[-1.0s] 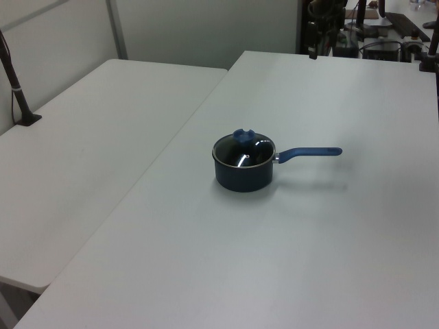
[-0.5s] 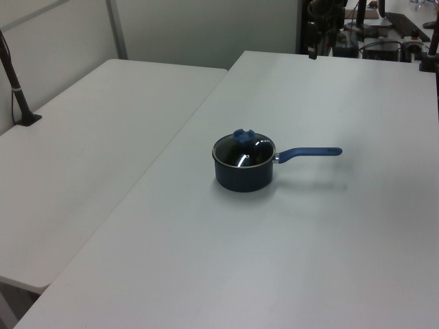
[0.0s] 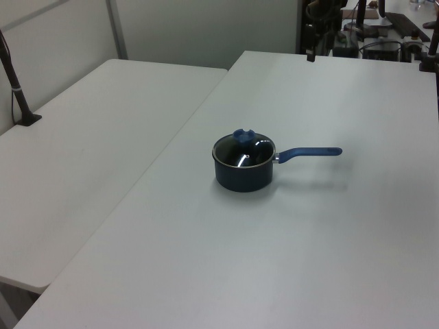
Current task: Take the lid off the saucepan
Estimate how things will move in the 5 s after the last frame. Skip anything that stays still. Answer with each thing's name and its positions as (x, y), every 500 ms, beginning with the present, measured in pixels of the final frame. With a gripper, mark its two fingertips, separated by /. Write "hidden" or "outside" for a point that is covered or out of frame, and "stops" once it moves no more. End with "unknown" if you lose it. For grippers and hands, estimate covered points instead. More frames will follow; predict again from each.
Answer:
glass lid with blue knob: (244, 149) (244, 149) (244, 149) (244, 149) (243, 149) (241, 144) (252, 112) (287, 107) (297, 116) (296, 121) (296, 121)
gripper: (329, 49)/(312, 61) (295, 81)/(280, 95) (256, 114)/(240, 130) (252, 123)/(238, 139) (251, 131)/(240, 146) (249, 132)/(240, 143) (254, 99)/(245, 109) (297, 91)/(289, 100) (304, 105)/(296, 113) (304, 108)/(295, 118) (305, 85)/(292, 98)

